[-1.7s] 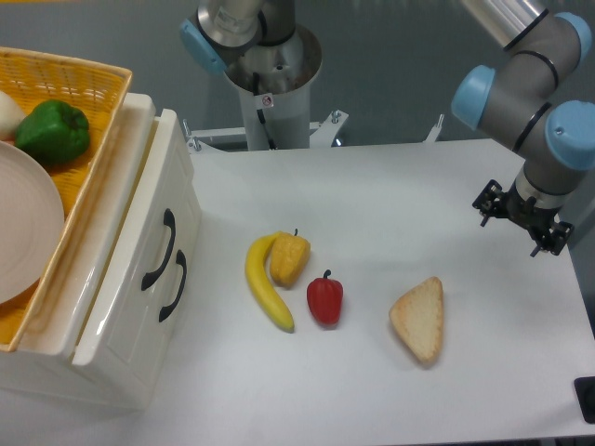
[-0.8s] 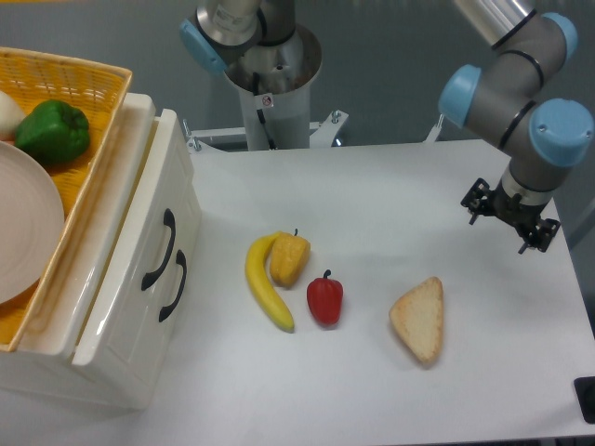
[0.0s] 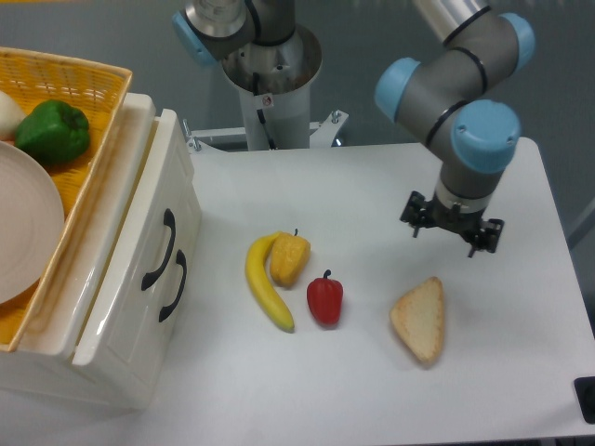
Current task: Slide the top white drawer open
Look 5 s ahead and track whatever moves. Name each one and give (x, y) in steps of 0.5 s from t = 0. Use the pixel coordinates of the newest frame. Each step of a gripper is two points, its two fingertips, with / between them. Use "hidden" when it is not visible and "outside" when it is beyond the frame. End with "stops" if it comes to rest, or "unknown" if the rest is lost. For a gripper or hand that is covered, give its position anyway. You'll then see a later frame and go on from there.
gripper: (468, 254)/(416, 236) (407, 262)/(357, 244) (357, 254)/(307, 236) (318, 255)/(268, 238) (280, 255)/(227, 239) (268, 256)/(215, 239) (248, 253)/(194, 235) (228, 255)/(172, 237) (224, 258)/(169, 240) (215, 261)/(161, 242) (215, 263)/(161, 245)

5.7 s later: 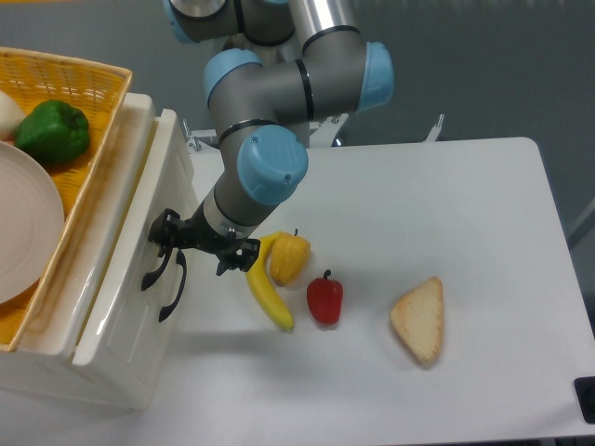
top white drawer with black handle: (132, 244) (132, 244) (132, 245) (134, 245) (134, 245) (134, 245) (135, 245) (136, 246) (138, 247) (142, 249) (147, 251)
gripper: (210, 269)/(156, 251) (207, 270)/(153, 252) (213, 271)/(159, 252) (215, 271)/(161, 253) (217, 272)/(162, 253) (211, 271)/(157, 252) (217, 271)/(163, 253) (218, 271)/(164, 253) (227, 272)/(172, 254) (236, 274)/(181, 257) (250, 276)/(195, 259)

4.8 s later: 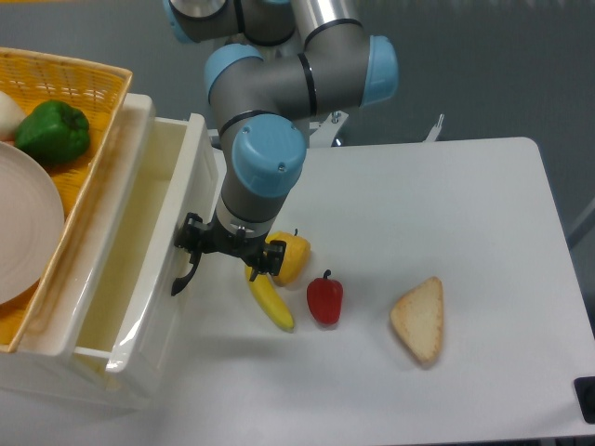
top white drawer with black handle: (145, 250) (150, 251) (155, 252) (160, 254) (165, 255) (170, 256) (176, 257) (181, 259) (186, 260) (192, 261) (194, 262)
gripper: (245, 275)/(189, 258) (257, 276)/(202, 260) (268, 279)/(213, 263) (280, 279)/(224, 264) (292, 280)/(236, 265) (303, 281)/(247, 267) (318, 282)/(262, 268) (332, 282)/(277, 269) (334, 283)/(279, 270) (338, 287)/(284, 274) (339, 290)/(285, 277)

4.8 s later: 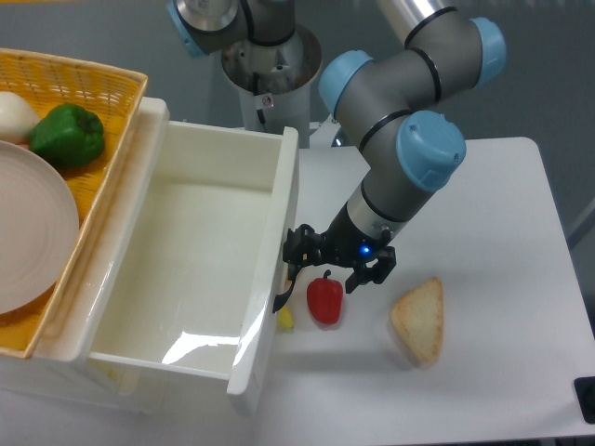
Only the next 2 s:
gripper: (340, 290)/(287, 276) (335, 293)/(282, 281) (366, 294)/(314, 284) (414, 298)/(361, 289) (466, 285)/(415, 260)

